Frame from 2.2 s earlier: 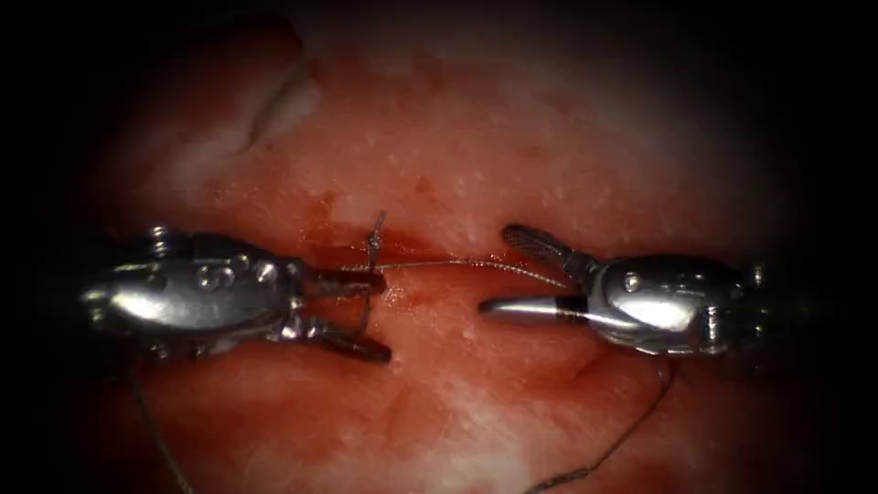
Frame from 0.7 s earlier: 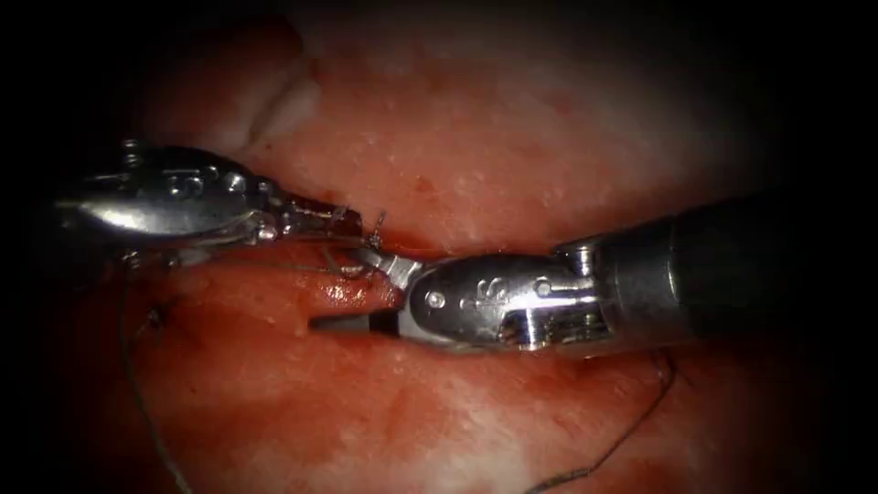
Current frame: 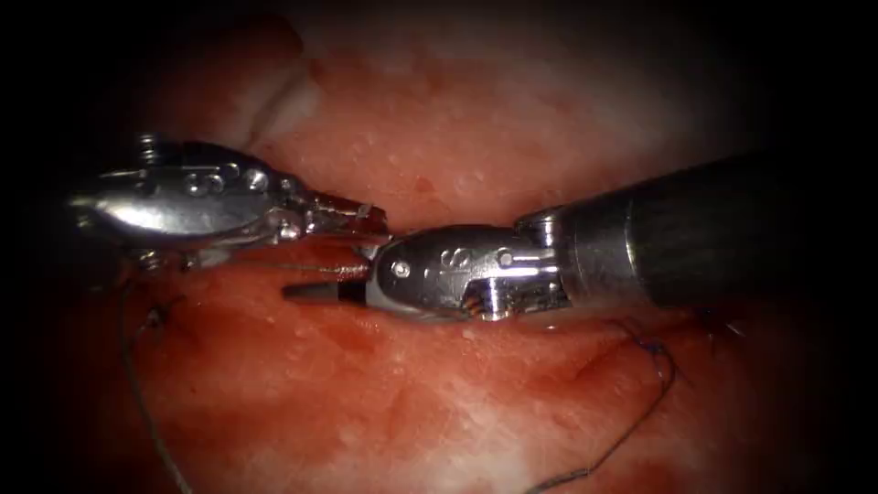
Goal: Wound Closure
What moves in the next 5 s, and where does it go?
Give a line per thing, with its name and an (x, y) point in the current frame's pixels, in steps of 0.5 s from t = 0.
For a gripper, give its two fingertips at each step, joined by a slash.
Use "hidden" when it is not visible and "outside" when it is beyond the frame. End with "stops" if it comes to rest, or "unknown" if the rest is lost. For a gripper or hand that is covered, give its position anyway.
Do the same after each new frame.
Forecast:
short suture offcut: (361, 229) (361, 228) (339, 210) (239, 119) (229, 125) (233, 150) stops
left gripper: (386, 217)/(384, 229) (387, 217)/(385, 233) (365, 202)/(364, 219) (262, 118)/(262, 133) (239, 100)/(236, 97) (198, 153)/(182, 88) (156, 151)/(135, 108) (243, 190)/(229, 220) (330, 230)/(323, 333) (370, 247)/(369, 385) (338, 230)/(345, 345)
right gripper: (327, 237)/(284, 292) (311, 234)/(276, 277) (307, 241)/(295, 266) (380, 259)/(359, 349) (491, 270)/(466, 358) (494, 269)/(468, 357) (515, 269)/(492, 355) (593, 260)/(573, 346) (672, 251)/(654, 336) (714, 247)/(697, 333) (702, 250)/(685, 338)

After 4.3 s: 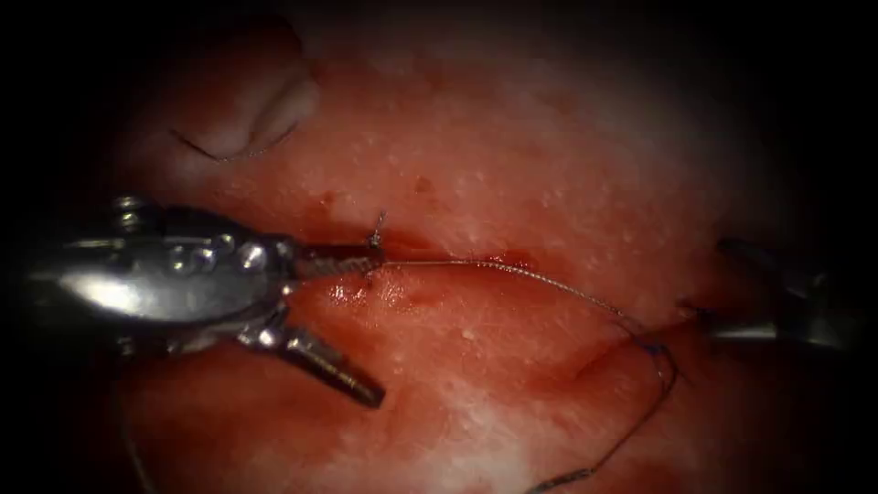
curved suture needle: hidden hidden hidden hidden hidden hidden (509, 404) (512, 395) (515, 387) (511, 373) (495, 353)
long gray suture thread: (377, 291) (377, 291) (377, 291) (377, 296) (446, 247) (474, 178) (487, 134) (478, 128) (469, 121) (457, 114) (441, 108)
left gripper: (383, 254)/(379, 401) (350, 237)/(355, 361) (318, 220)/(331, 321) (307, 266)/(307, 279) (495, 77)/(495, 89) outside outside outside outside (529, 330)/(502, 427) (536, 364)/(519, 419)
right gripper: (719, 246)/(702, 331) (706, 249)/(690, 336) (694, 252)/(678, 342) (687, 255)/(668, 344) (679, 258)/(663, 346) (670, 262)/(655, 350) (665, 266)/(651, 354) (667, 268)/(652, 356) stops

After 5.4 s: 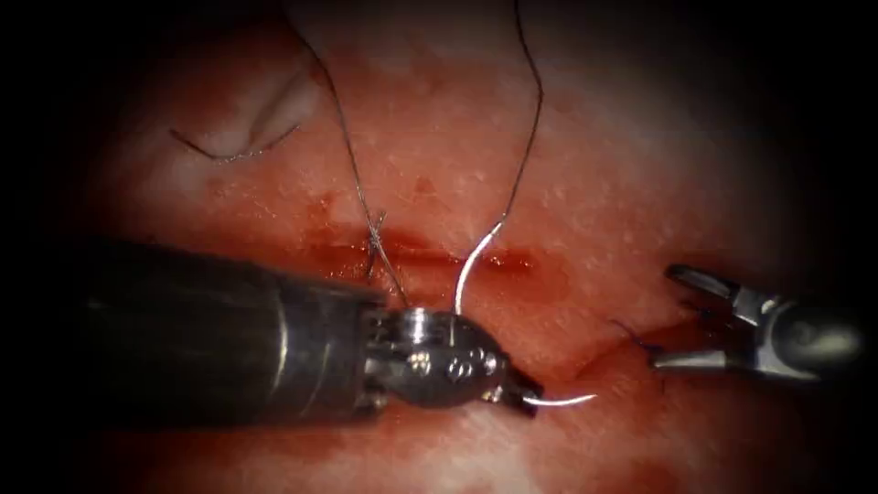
curved suture needle: (483, 336) (455, 300) (427, 263) (417, 254) (419, 263) (435, 271) (448, 262) (454, 242) (449, 237) (442, 230) (440, 222)
long gray suture thread: (428, 103) (415, 109) (403, 114) (398, 118) (398, 120) (404, 122) (410, 121) (412, 117) (410, 117) (404, 117) (398, 117)
left gripper: (540, 391)/(532, 412) (499, 363)/(489, 384) (458, 335)/(445, 356) (441, 331)/(427, 352) (440, 344)/(425, 364) (446, 294)/(376, 392) (452, 268)/(378, 389) (454, 284)/(434, 358) (457, 310)/(449, 341) (451, 304)/(445, 332) (447, 304)/(443, 330)
right gripper: (667, 272)/(652, 361) (574, 224)/(562, 299) (480, 176)/(472, 236) (434, 162)/(431, 207) (419, 172)/(421, 199) (428, 180)/(433, 201) (445, 170)/(451, 192) (458, 150)/(462, 170) (455, 143)/(460, 164) (454, 130)/(455, 164) (454, 121)/(450, 168)

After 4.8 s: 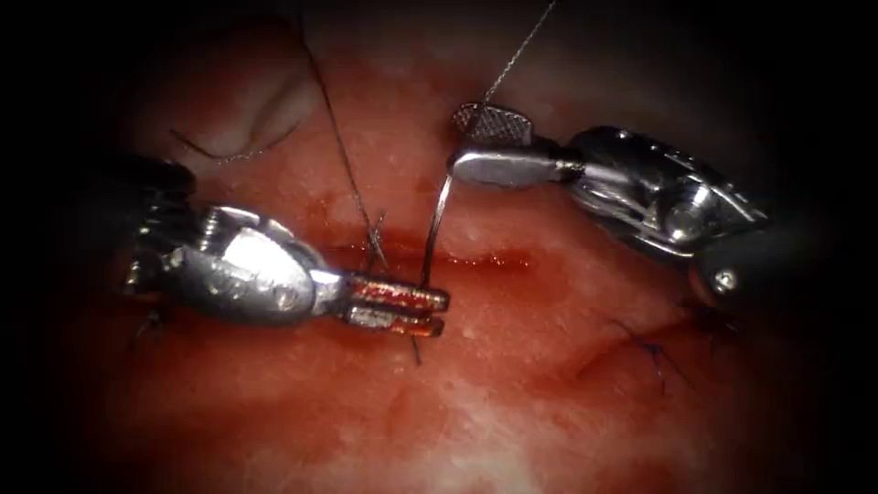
curved suture needle: (439, 222) (441, 221) (443, 220) (444, 220) (447, 222) (455, 234) (462, 217) (471, 182) (462, 169) (446, 174) (443, 176)
long gray suture thread: (398, 117) (398, 117) (398, 117) (398, 117) (417, 114) (442, 119) (461, 123) (473, 123) (477, 123) (480, 126) (494, 130)
left gripper: (447, 302)/(443, 328) (447, 306)/(443, 332) (447, 311)/(442, 336) (447, 316)/(442, 340) (446, 322)/(441, 348) (378, 258)/(335, 396) (365, 260)/(322, 412) (424, 290)/(413, 375) (436, 313)/(435, 373) (431, 314)/(428, 368) (428, 318)/(425, 373)
right gripper: (457, 117)/(451, 165) (451, 127)/(449, 174) (445, 138)/(447, 184) (439, 148)/(444, 193) (440, 162)/(445, 188) (458, 162)/(462, 181) (477, 136)/(477, 156) (479, 107)/(475, 129) (469, 99)/(466, 121) (449, 106)/(446, 128) (444, 107)/(442, 128)

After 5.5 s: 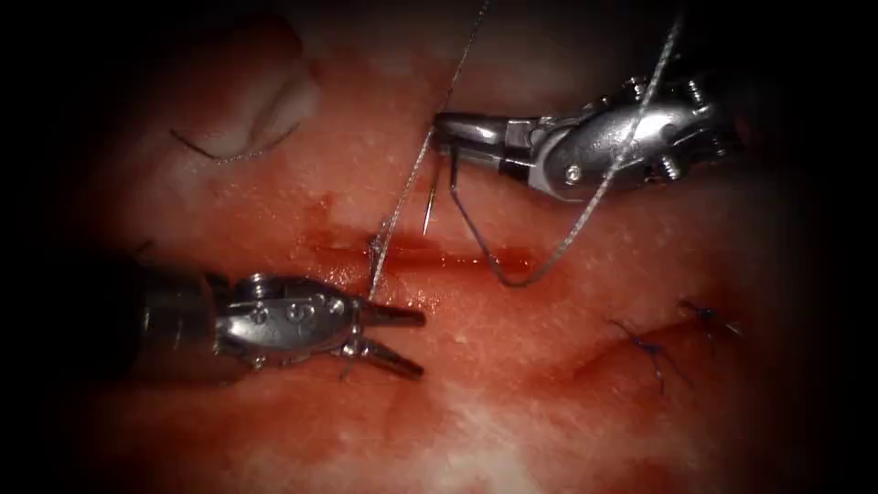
curved suture needle: (438, 187) (422, 220) (425, 230) (430, 210) (426, 200) (431, 192) (423, 213) (419, 241) (415, 275) (429, 281) (431, 262)
long gray suture thread: (497, 144) (500, 167) (512, 177) (501, 160) (478, 141) (480, 130) (460, 119) (426, 111) (411, 116) (390, 130) (423, 123)
left gripper: (425, 320)/(421, 373) (420, 308)/(417, 362) (426, 304)/(424, 358) (431, 305)/(430, 357) (430, 306)/(430, 357) (429, 305)/(428, 355) (427, 307)/(425, 358) (421, 307)/(418, 356) (404, 302)/(402, 350) (372, 305)/(366, 360) (396, 309)/(390, 374)
right gripper: (436, 122)/(434, 140) (413, 164)/(412, 182) (414, 178)/(413, 196) (423, 156)/(422, 175) (417, 142)/(416, 163) (425, 130)/(423, 152) (415, 137)/(412, 158) (404, 163)/(404, 180) (400, 202)/(399, 220) (413, 213)/(416, 255) (455, 187)/(459, 225)

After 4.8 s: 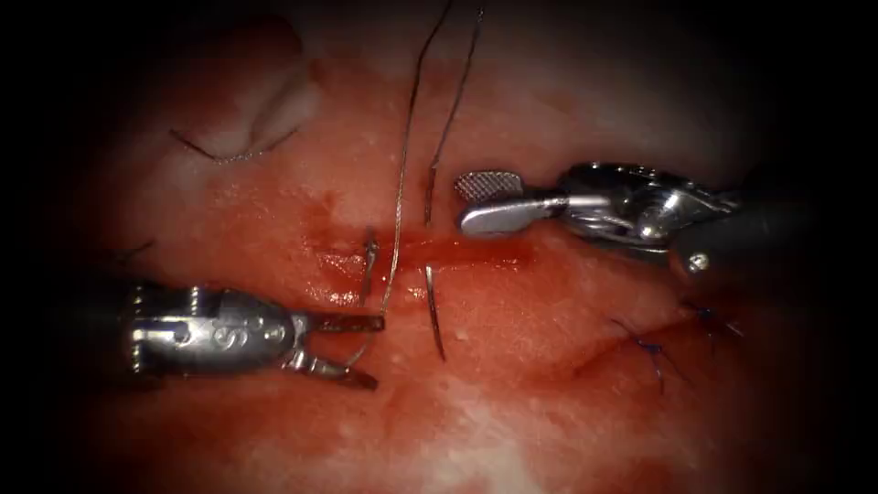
curved suture needle: (431, 262) (431, 262) (422, 272) (412, 283) (410, 315) (413, 361) (416, 407) (401, 305) (381, 163) (365, 152) (347, 164)
long gray suture thread: (421, 123) (425, 123) (430, 126) (434, 129) (432, 136) (424, 145) (416, 154) (425, 139) (444, 122) (453, 130) (453, 137)
left gripper: (384, 322)/(377, 384) (413, 288)/(409, 360) (433, 300)/(429, 352) (453, 312)/(450, 344) (451, 352)/(448, 371) (435, 411)/(430, 422) (418, 470)/(412, 474) (430, 390)/(427, 409) (447, 265)/(450, 304) (419, 255)/(423, 289) (387, 268)/(388, 295)
right gripper: (456, 184)/(461, 222) (454, 191)/(457, 229) (456, 192)/(459, 229) (458, 193)/(461, 229) (481, 181)/(486, 217) (518, 160)/(527, 196) (556, 139)/(567, 176) (560, 180)/(573, 224) (554, 231)/(570, 286) (560, 224)/(570, 290) (565, 214)/(566, 288)

